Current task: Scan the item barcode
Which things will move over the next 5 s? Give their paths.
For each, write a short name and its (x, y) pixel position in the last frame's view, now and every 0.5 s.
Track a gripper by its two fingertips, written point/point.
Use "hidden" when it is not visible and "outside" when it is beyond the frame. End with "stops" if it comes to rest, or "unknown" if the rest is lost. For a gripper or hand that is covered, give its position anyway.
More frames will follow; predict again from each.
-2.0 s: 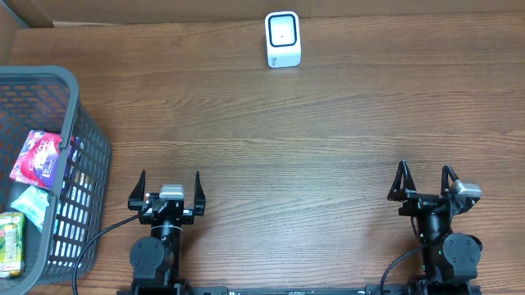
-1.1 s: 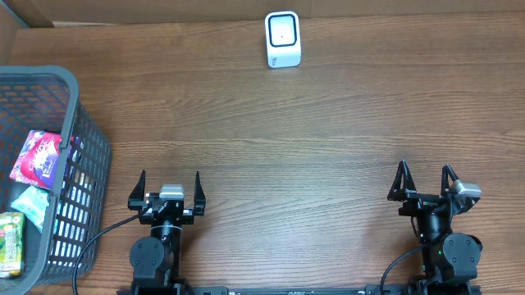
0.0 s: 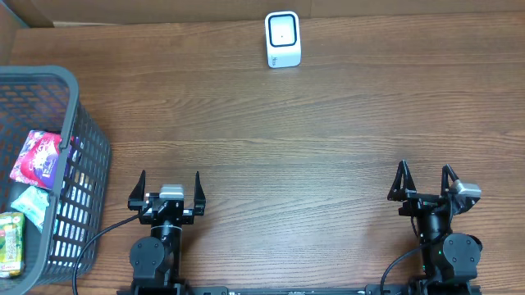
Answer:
left gripper: (144, 170)/(198, 171) (144, 170)/(198, 171) (144, 170)/(198, 171) (144, 170)/(198, 171) (146, 168)/(200, 170) (124, 151)/(186, 152) (68, 94)/(166, 94) (31, 78)/(106, 82) (5, 100)/(33, 111) (19, 119)/(49, 130) (34, 137)/(55, 143)
right gripper: (403, 161)/(446, 165) (403, 161)/(446, 165) (403, 161)/(446, 165) (403, 161)/(446, 165) (405, 158)/(449, 163) (409, 158)/(455, 161) (419, 127)/(476, 131) (395, 116)/(456, 120) (378, 123)/(437, 126) (375, 126)/(433, 130) (373, 131)/(431, 134)

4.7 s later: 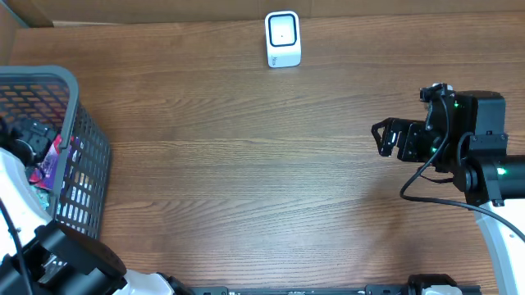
pink and purple pad pack: (44, 160) (47, 158) (42, 150) (36, 141) (23, 72) (215, 118) (286, 141) (290, 151) stops
left gripper: (25, 127)/(56, 138) (40, 144)/(54, 147) (39, 145)/(49, 148) (34, 141)/(43, 146) (15, 108)/(26, 116) (197, 114)/(200, 122) (264, 114)/(270, 124) (210, 79)/(236, 93) (88, 127)/(118, 137) (17, 161)/(47, 168) (24, 173)/(46, 179)

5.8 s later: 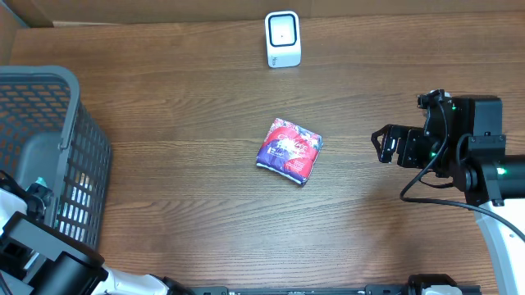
teal packet: (37, 201) (111, 137) (185, 74) (228, 117) (238, 133) (248, 148) stops
white tube with gold cap: (73, 216) hidden hidden (73, 216) (73, 216) (73, 216) (73, 216) (73, 216) (71, 216) (66, 215) (50, 199)
left gripper: (34, 193)/(44, 197) (106, 136)/(113, 142) (178, 79)/(182, 88) (167, 107)/(175, 117) (84, 113)/(102, 125) (0, 120)/(30, 133) (11, 156)/(37, 166) (29, 160)/(54, 173) (32, 160)/(55, 174) (39, 170)/(57, 174) (35, 164)/(46, 167)
right gripper: (372, 135)/(431, 138) (372, 135)/(431, 138) (372, 135)/(431, 138) (372, 135)/(431, 138) (372, 136)/(431, 138) (372, 136)/(431, 138) (371, 136)/(429, 138) (370, 136)/(426, 138) (369, 134)/(426, 137) (369, 130)/(426, 134) (368, 125)/(426, 128)

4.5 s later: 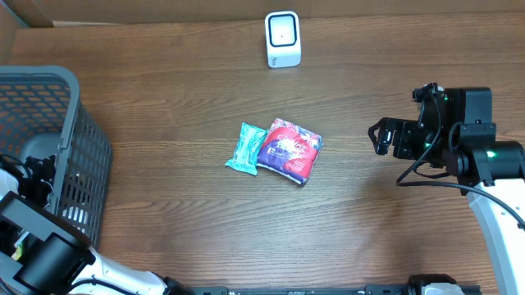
white tube with gold cap: (66, 215) (50, 199) (43, 149) (101, 106) (173, 117) (209, 142) (214, 154) stops
left gripper: (39, 170)/(57, 174) (35, 164)/(46, 167) (30, 129)/(43, 129) (88, 85)/(102, 84) (163, 88)/(179, 87) (197, 113)/(223, 111) (197, 129)/(237, 128) (89, 66)/(142, 68) (4, 122)/(34, 137) (18, 158)/(50, 169) (22, 190)/(53, 198)

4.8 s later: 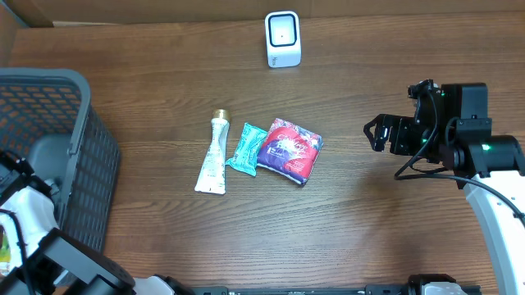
pink and purple pad pack: (290, 151) (290, 151) (290, 151) (290, 151) (290, 151) (290, 151) (290, 151) (294, 151) (299, 151) (304, 151) (304, 151)
teal packet: (248, 149) (248, 149) (248, 149) (248, 149) (248, 149) (248, 149) (248, 149) (252, 150) (258, 151) (263, 152) (263, 152)
white tube with gold cap: (214, 154) (214, 154) (214, 154) (214, 154) (214, 154) (214, 154) (214, 154) (220, 155) (227, 156) (233, 157) (231, 156)
green and yellow packet: (9, 244) hidden hidden hidden hidden (167, 90) (188, 131) (199, 144) (206, 147) (213, 151) (211, 150)
left gripper: (23, 180)/(54, 190) (21, 205)/(51, 210) (23, 209)/(44, 213) (19, 180)/(39, 182) (9, 82)/(27, 81) (127, 69)/(151, 67) (184, 113)/(206, 111) (195, 127)/(219, 125) (200, 131)/(227, 129) (202, 133)/(233, 131) (163, 84)/(210, 80)
right gripper: (365, 127)/(422, 129) (365, 127)/(422, 129) (364, 127)/(422, 129) (364, 126)/(422, 129) (364, 125)/(422, 129) (364, 125)/(422, 129) (364, 126)/(422, 129) (364, 126)/(422, 129) (364, 126)/(422, 129) (363, 126)/(421, 129) (344, 130)/(398, 133)

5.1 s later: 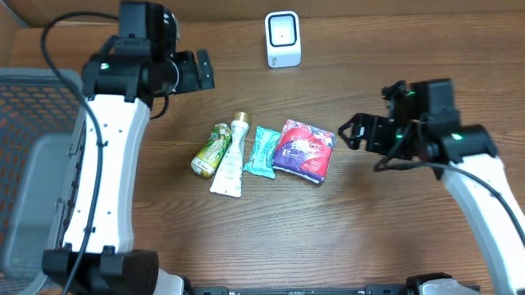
pink and purple pad pack: (304, 151) (304, 151) (303, 151) (307, 151) (312, 152) (350, 142) (383, 152) (381, 158) (360, 162) stops
left gripper: (156, 74)/(206, 70) (127, 80)/(189, 78) stops
right gripper: (340, 130)/(392, 134) (322, 147)/(343, 151) (315, 153)/(323, 156) (321, 153)/(329, 156) (327, 153)/(334, 156) (351, 143)/(358, 146) (366, 151)/(375, 153) (345, 161)/(360, 164) (294, 162)/(318, 163) (303, 122)/(338, 128) (332, 123)/(367, 130)

